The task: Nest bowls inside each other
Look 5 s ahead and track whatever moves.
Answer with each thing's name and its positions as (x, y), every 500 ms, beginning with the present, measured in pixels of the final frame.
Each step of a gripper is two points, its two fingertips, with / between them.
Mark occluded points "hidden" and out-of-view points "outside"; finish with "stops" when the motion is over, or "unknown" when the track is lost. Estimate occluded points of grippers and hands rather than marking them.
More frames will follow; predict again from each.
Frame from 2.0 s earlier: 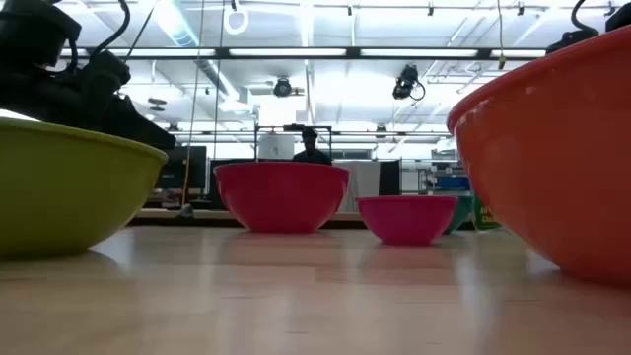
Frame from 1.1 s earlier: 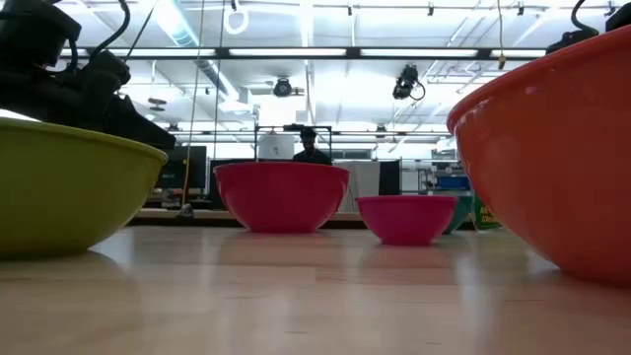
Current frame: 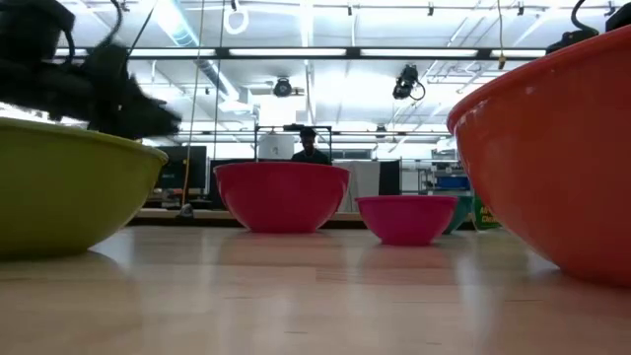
orange bowl: (558, 154) (558, 154) (558, 154) (558, 154) (558, 154) (558, 154) (558, 154) (558, 154) (558, 154) (566, 146) (574, 138)
robot's left gripper: (179, 125)/(181, 114) (186, 116)/(192, 105) (186, 87)/(188, 71) (192, 58)/(192, 41) (251, 23)/(255, 6) (250, 31)/(256, 16) (249, 34)/(255, 20) (247, 42)/(253, 28) stops
robot's right gripper: (481, 107)/(482, 112) (481, 107)/(482, 112) (481, 96)/(482, 102) (494, 26)/(489, 38) outside (384, 18)/(384, 30) (415, 75)/(416, 84) (474, 105)/(470, 112) (565, 128)/(535, 149) (591, 177)/(561, 183) (592, 176)/(592, 176)

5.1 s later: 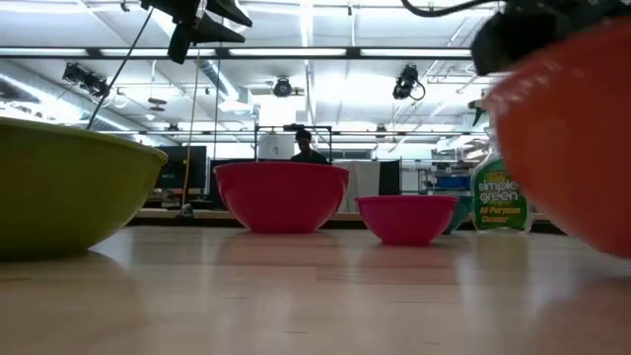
orange bowl: (576, 136) (426, 78) (303, 43) (287, 97) (275, 141) hidden hidden hidden hidden hidden hidden
lime green bowl: (67, 186) (67, 186) (67, 186) (67, 186) (67, 186) (67, 186) (67, 186) (67, 186) (67, 186) (62, 184) (156, 129)
robot's left gripper: (245, 39)/(251, 25) (210, 47)/(218, 34) (204, 42)/(211, 28) (203, 40)/(209, 27) (217, 65)/(226, 55) (217, 67)/(226, 56) (220, 68)/(228, 56) (140, 120)/(140, 106) (104, 179)/(79, 169) (69, 204)/(67, 203) (177, 149)/(177, 149)
robot's right gripper: (573, 161)/(572, 162) (446, 64)/(446, 65) (305, 65)/(305, 66) (314, 94)/(314, 94) (312, 157)/(313, 157) (313, 180)/(318, 181) (316, 134)/(326, 137) (323, 101)/(330, 109) (321, 76)/(326, 84) (333, 50)/(339, 58) (358, 39)/(365, 46)

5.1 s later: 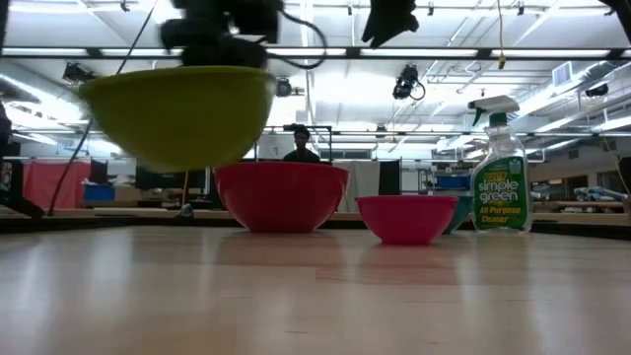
lime green bowl: (179, 115) (306, 121) (292, 177) hidden hidden hidden hidden hidden hidden hidden hidden
teal bowl: (436, 214) (436, 214) (436, 214) (436, 214) (436, 214) (436, 214) (436, 214) (434, 213) (430, 209) (426, 206) (396, 140)
robot's left gripper: (204, 137)/(204, 137) (292, 125)/(292, 125) (273, 177)/(274, 177) (270, 168)/(278, 168) (282, 155)/(287, 153) (303, 111)/(307, 109) (335, 90)/(337, 89) (279, 72)/(281, 69) (257, 74)/(260, 72) (258, 72)/(261, 70) (259, 66)/(261, 62)
robot's right gripper: (362, 41)/(368, 48) (360, 38)/(367, 46) (356, 47)/(363, 54) (358, 57)/(364, 64) (360, 56)/(366, 64) (384, 71)/(391, 79) (423, 150)/(429, 154) (423, 202)/(425, 203) (431, 232)/(430, 230) (427, 221)/(427, 221) (400, 159)/(400, 159)

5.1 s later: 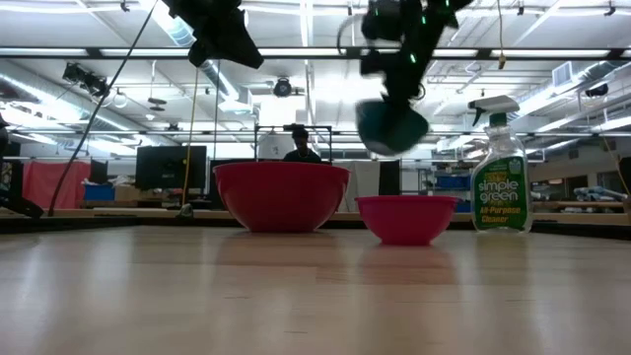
teal bowl: (390, 127) (333, 147) (286, 166) (286, 176) (286, 178) hidden hidden hidden hidden hidden hidden
small pink bowl: (406, 219) (406, 219) (406, 219) (406, 219) (406, 219) (406, 219) (406, 219) (406, 219) (406, 219) (411, 219) (427, 217)
robot's left gripper: (259, 65)/(262, 62) (271, 25)/(274, 20) (275, 12)/(277, 6) (274, 12)/(277, 7) (242, 62)/(244, 58) (241, 63)/(244, 60) (248, 55)/(251, 52) (244, 72)/(247, 70) (262, 111)/(264, 109) (271, 108)/(273, 106) (271, 106)/(273, 104)
robot's right gripper: (382, 138)/(382, 138) (292, 111)/(293, 112) (281, 178)/(281, 178) (279, 175)/(282, 176) (302, 145)/(308, 149) (298, 171)/(304, 172) (315, 113)/(323, 119) (340, 104)/(345, 114) (383, 151)/(386, 160) (417, 209)/(418, 213) (423, 214)/(423, 214)

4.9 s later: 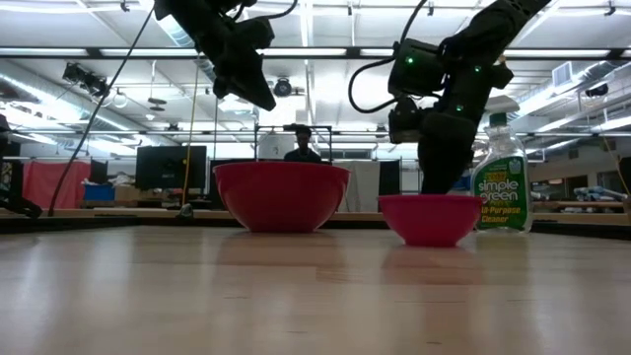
small pink bowl: (431, 219) (400, 193) (317, 107) hidden hidden hidden hidden hidden hidden hidden hidden
robot's left gripper: (271, 108)/(273, 106) (271, 61)/(273, 58) (269, 58)/(272, 55) (270, 59)/(272, 56) (268, 62)/(270, 59) (264, 67)/(267, 64) (249, 83)/(251, 81) (233, 120)/(235, 117) (206, 104)/(209, 99) (190, 112)/(190, 110) (181, 143)/(181, 143)
robot's right gripper: (422, 215)/(422, 215) (398, 185)/(398, 185) (328, 106)/(328, 107) (309, 124)/(310, 125) (304, 167)/(305, 168) (294, 182)/(300, 185) (303, 143)/(312, 148) (345, 113)/(353, 122) (398, 75)/(403, 89) (441, 97)/(444, 113) (460, 131)/(463, 148)

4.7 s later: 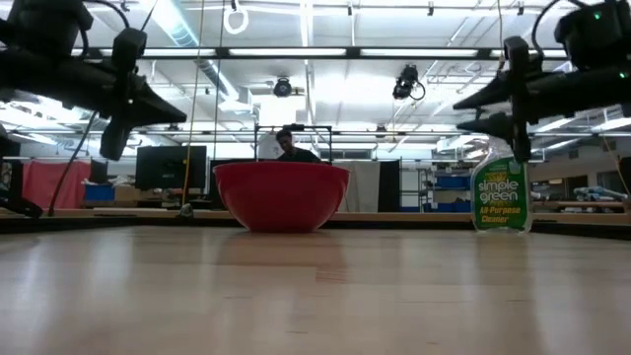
robot's left gripper: (186, 115)/(186, 115) (179, 152)/(179, 152) stops
robot's right gripper: (452, 107)/(455, 123) (460, 131)/(463, 148) (462, 138)/(466, 150) stops

